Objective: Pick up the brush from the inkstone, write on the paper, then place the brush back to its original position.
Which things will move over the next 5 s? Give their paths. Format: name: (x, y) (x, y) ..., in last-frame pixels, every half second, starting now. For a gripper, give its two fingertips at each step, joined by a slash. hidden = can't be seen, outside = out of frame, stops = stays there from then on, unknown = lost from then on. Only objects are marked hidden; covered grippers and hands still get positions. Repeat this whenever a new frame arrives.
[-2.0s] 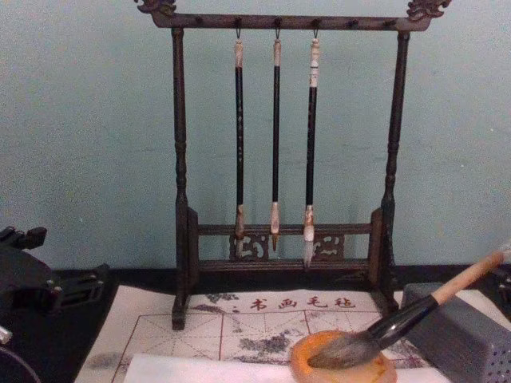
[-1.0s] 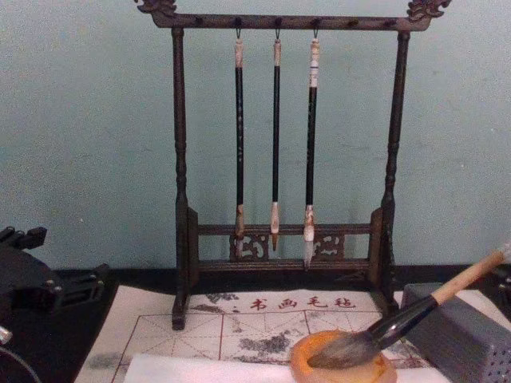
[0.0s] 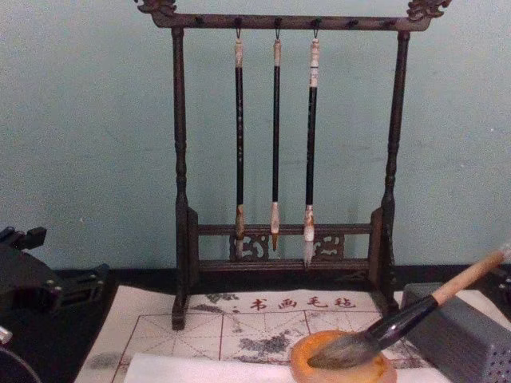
robot's right gripper: (496, 272)/outside (496, 272)/outside (496, 272)/outside (503, 277)/outside (501, 265)/outside (486, 244)/outside (471, 238)/outside (471, 240)/outside (466, 238)/(503, 291) (465, 237)/(501, 290) (466, 239)/(499, 288)

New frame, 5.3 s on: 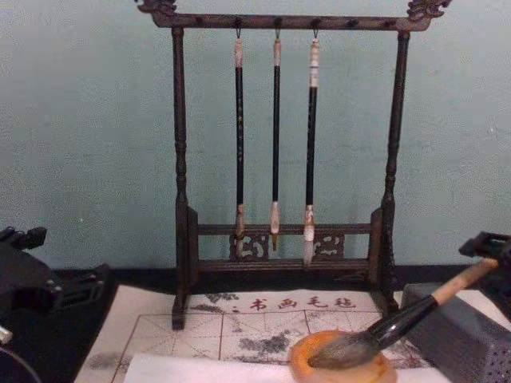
large calligraphy brush with wooden handle: (414, 311) (414, 311) (414, 310) (414, 299) (415, 252) (405, 226) (393, 220) (387, 221) stops
robot's right gripper: (471, 247)/(494, 280) (481, 259)/(488, 270) (481, 259)/(488, 270) (476, 244)/(484, 254) (466, 183)/(475, 191) (433, 153)/(443, 156) (405, 143)/(415, 142) (396, 146)/(406, 144) stops

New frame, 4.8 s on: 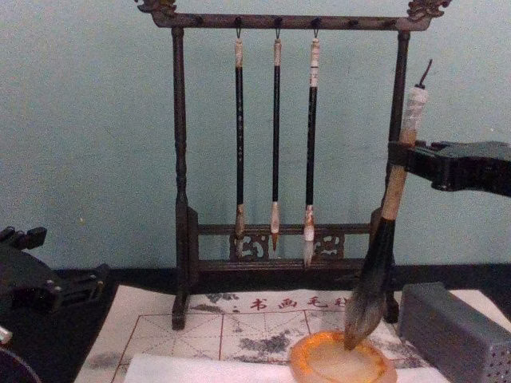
large calligraphy brush with wooden handle: (387, 222) (387, 218) (397, 221) (403, 233) (399, 249) (392, 267) (367, 291) (343, 316) (335, 327) (328, 340) (337, 355)
robot's right gripper: (397, 147)/(407, 145) (397, 147)/(407, 145) (404, 131)/(414, 128) (447, 152)/(455, 146) (462, 167)/(470, 159) (393, 171)/(401, 162) (359, 204)/(367, 193) (347, 224)/(355, 212) (334, 239)/(342, 227) (329, 249)/(338, 237) (337, 263)/(345, 250)

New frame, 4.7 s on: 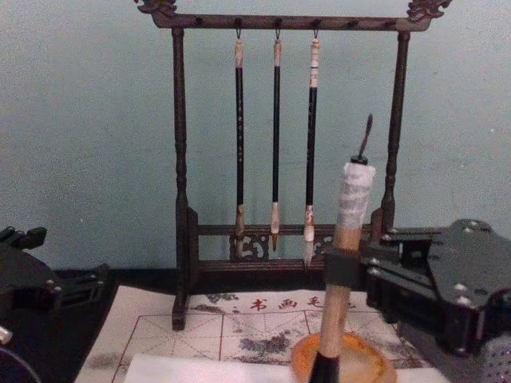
large calligraphy brush with wooden handle: (329, 349) (343, 359) (365, 375) (389, 376) (410, 367) (406, 254) (402, 195) (398, 217) (402, 239) (413, 256) (414, 267)
robot's right gripper: (330, 256)/(339, 244) (344, 267)/(352, 253) (367, 279)/(374, 265) (398, 289)/(403, 273) (414, 272)/(420, 256) (423, 152)/(430, 144) (429, 102)/(439, 104) (433, 138)/(443, 144) (447, 168)/(456, 177) (463, 191)/(472, 200) (465, 205)/(474, 214)

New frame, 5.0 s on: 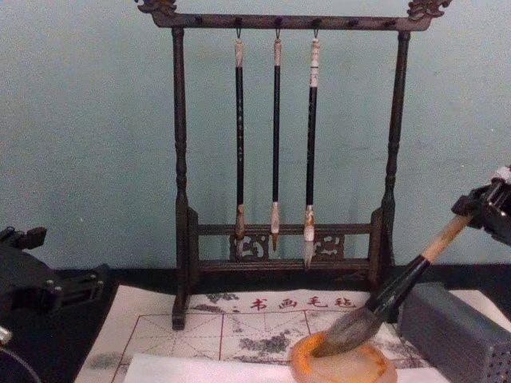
large calligraphy brush with wooden handle: (414, 267) (411, 275) (410, 282) (411, 288) (413, 294) (415, 302) (416, 304) stops
robot's right gripper: (465, 205)/(474, 214) (461, 213)/(471, 222) (457, 217)/(467, 226) (460, 225)/(469, 234) (465, 233)/(474, 242) (471, 243)/(480, 253) (473, 249)/(482, 258) (473, 248)/(482, 258) (463, 241)/(487, 266) (455, 230)/(498, 276) (454, 230)/(499, 277)

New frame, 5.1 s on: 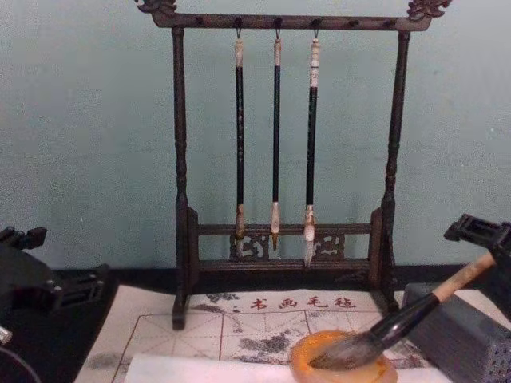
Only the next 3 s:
robot's right gripper: (456, 231)/(501, 279) (484, 256)/outside (464, 269)/outside (455, 299)/outside stops

